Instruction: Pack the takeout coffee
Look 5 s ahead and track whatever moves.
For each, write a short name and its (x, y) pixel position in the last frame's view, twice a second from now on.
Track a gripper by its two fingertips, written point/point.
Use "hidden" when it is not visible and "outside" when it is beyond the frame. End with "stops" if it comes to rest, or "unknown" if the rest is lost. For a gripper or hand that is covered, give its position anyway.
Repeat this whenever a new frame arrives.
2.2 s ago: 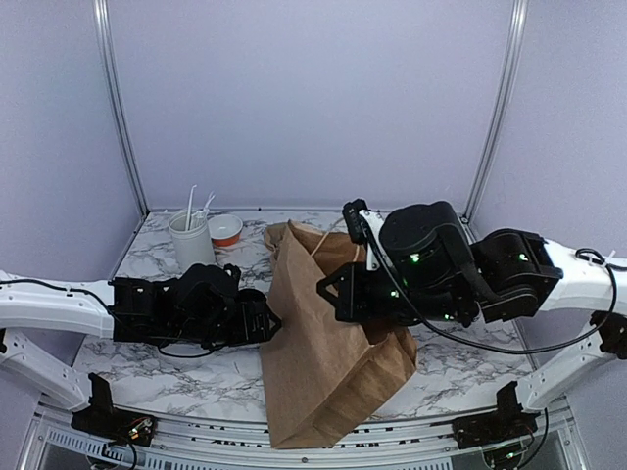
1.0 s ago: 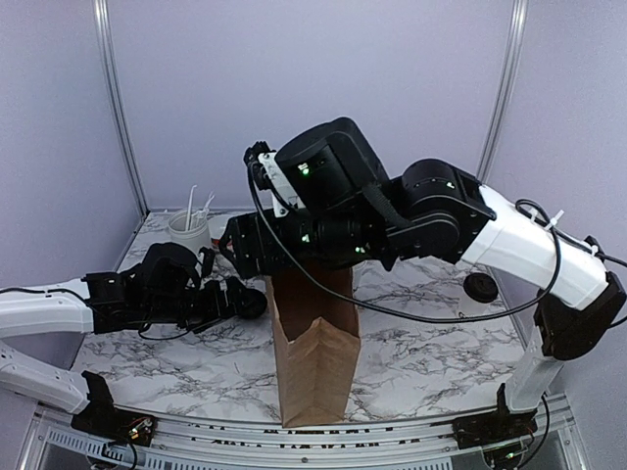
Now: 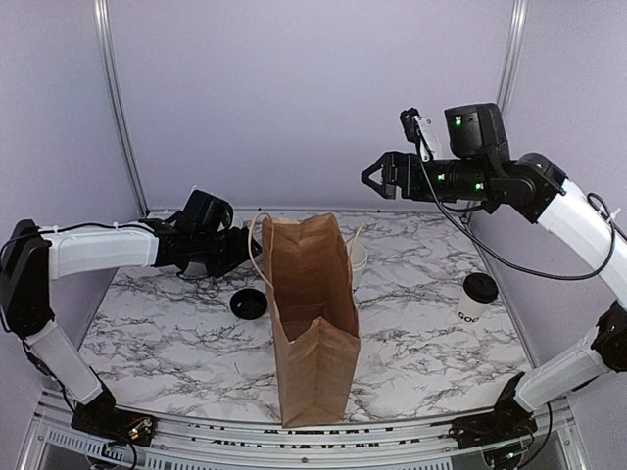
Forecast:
robot's left gripper: (238, 264)/(260, 250) (263, 237)/(277, 229) (260, 243)/(274, 236) (263, 242)/(275, 236) (265, 241)/(274, 237) (264, 239)/(271, 236) (265, 240)/(270, 238) (260, 242)/(264, 241) (254, 239)/(258, 238) (250, 235)/(263, 234) (244, 252)/(258, 250)
robot's right gripper: (363, 177)/(396, 181) (374, 189)/(405, 195) (379, 186)/(410, 190) (385, 187)/(415, 192) (386, 187)/(417, 192) (389, 185)/(419, 190) (392, 183)/(422, 188) (392, 182)/(422, 187) (389, 184)/(419, 189) (389, 184)/(419, 189) (387, 191)/(417, 196)

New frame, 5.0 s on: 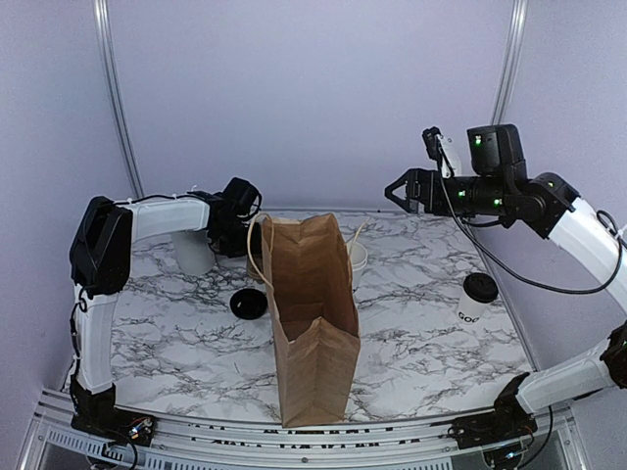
cardboard cup carrier: (268, 253) (268, 253) (269, 253) (271, 252) (272, 252) (274, 251) (275, 249) (275, 249) (274, 248) (273, 247) (273, 231)
robot's left gripper: (244, 253)/(258, 251) (247, 256)/(257, 254) (249, 256)/(255, 254) (248, 257)/(256, 256) (250, 257)/(254, 256) (251, 256)/(253, 256) (255, 251)/(256, 251) (256, 250)/(257, 249) (257, 244)/(257, 244) (261, 243)/(261, 243) (259, 231)/(260, 230)

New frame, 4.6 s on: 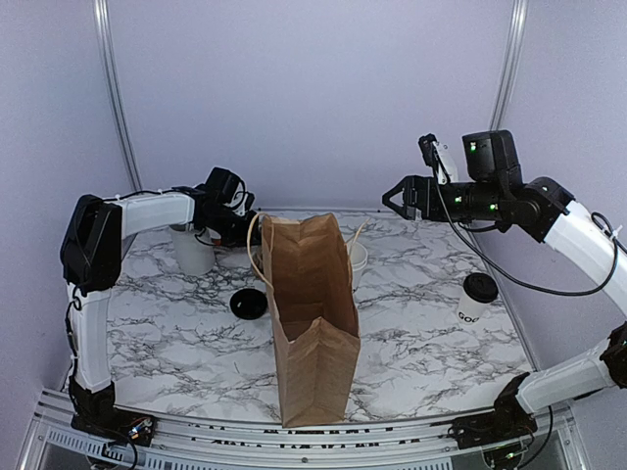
cardboard cup carrier: (273, 247) (273, 226) (269, 193) (265, 133) (314, 101) (351, 126) (380, 165) (408, 205) (413, 217) (414, 221) (414, 223)
robot's left gripper: (261, 242)/(261, 241) (257, 224)/(258, 224) (252, 196)/(252, 196) (242, 133)/(243, 133) (285, 96)/(285, 96) (358, 151)/(359, 151) (382, 188)/(383, 188) (386, 203)/(387, 203) (393, 212)/(393, 212) (395, 216)/(395, 216) (395, 217)/(395, 217)
robot's right gripper: (384, 199)/(414, 203) (384, 199)/(414, 203) (390, 174)/(421, 174) (404, 140)/(434, 133) (429, 125)/(452, 108) (464, 144)/(482, 117) (432, 191)/(458, 162) (419, 221)/(444, 189) (413, 231)/(438, 199) (407, 228)/(430, 198) (405, 230)/(421, 208)

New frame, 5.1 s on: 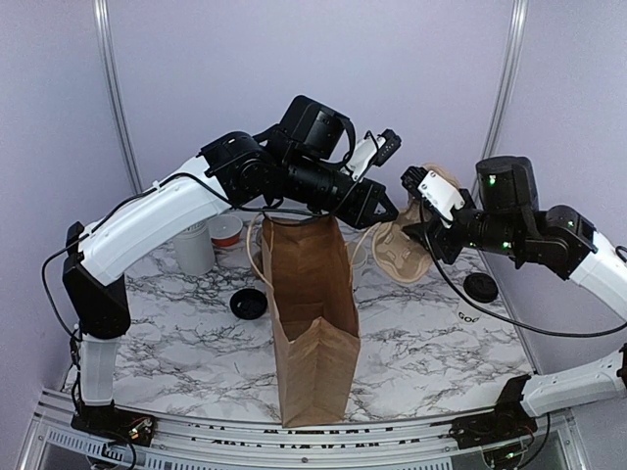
brown paper bag: (312, 317) (312, 317) (312, 317) (312, 317) (312, 317) (312, 317) (310, 316) (307, 312) (308, 306) (311, 292) (318, 291)
cardboard cup carrier: (414, 223) (412, 226) (412, 221) (411, 220) (410, 210) (409, 199) (408, 192) (410, 192) (417, 160) (398, 174) (380, 217)
robot's left gripper: (395, 217)/(395, 217) (393, 214)/(396, 215) (381, 201)/(402, 209) (353, 154)/(387, 159) (264, 142)/(298, 138) (241, 223)/(272, 222) (254, 251)/(281, 251) (272, 265)/(285, 267) (291, 244)/(291, 244) (304, 229)/(304, 229) (311, 232)/(311, 232)
robot's right gripper: (405, 230)/(420, 210) (406, 226)/(415, 216) (412, 220)/(420, 211) (414, 217)/(423, 208) (418, 208)/(428, 201) (411, 193)/(422, 187) (410, 193)/(422, 187) (412, 192)/(424, 185) (421, 152)/(434, 146) (397, 161)/(401, 154) (375, 213)/(371, 207)

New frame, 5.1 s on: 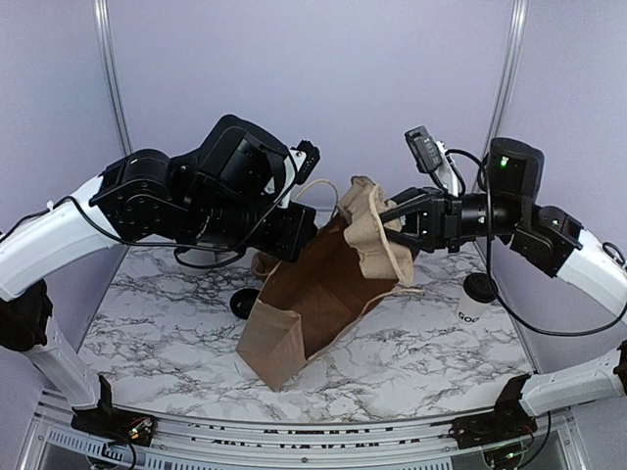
brown paper bag: (320, 293) (333, 295) (352, 299) (360, 299) (359, 300) (349, 300) (337, 298) (335, 296) stops
cardboard cup carrier: (376, 230) (368, 259) (379, 271) (383, 278) (379, 284) (362, 279) (349, 268) (342, 266) (339, 268) (338, 272) hidden
robot's left gripper: (314, 232)/(314, 232) (335, 229)/(335, 229) (361, 237)/(361, 237) (366, 241)/(366, 241) (361, 238)/(361, 238) (350, 238)/(350, 238) (327, 227)/(341, 220) (298, 218)/(324, 211) (280, 224)/(307, 220) stops
robot's right gripper: (371, 225)/(366, 218) (365, 252)/(364, 246) (376, 267)/(383, 261) (383, 269)/(390, 263) (379, 275)/(387, 269) (367, 264)/(375, 258) (349, 257)/(358, 251) (347, 252)/(356, 247) (339, 255)/(349, 249) (338, 255)/(351, 248) (335, 253)/(353, 243)

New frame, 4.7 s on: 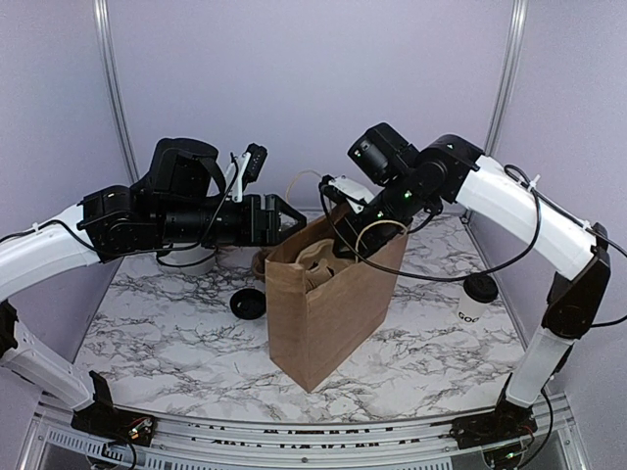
cardboard cup carrier: (334, 277) hidden hidden hidden hidden hidden hidden hidden (333, 314) hidden hidden
robot's left gripper: (278, 225)/(305, 222) (278, 225)/(305, 222) (278, 224)/(306, 222) (278, 212)/(309, 211) (270, 203)/(296, 202) (226, 228)/(246, 222) (243, 305)/(260, 303) (258, 325)/(275, 325) (267, 344)/(284, 346) (278, 355)/(295, 360) (286, 352)/(303, 356)
robot's right gripper: (337, 253)/(351, 245) (333, 250)/(353, 239) (329, 240)/(356, 226) (355, 191)/(386, 182) (406, 185)/(438, 186) (422, 258)/(442, 259) (404, 311)/(412, 312) (390, 325)/(393, 325) (376, 315)/(379, 316) (356, 287)/(360, 288) (353, 284)/(358, 284)

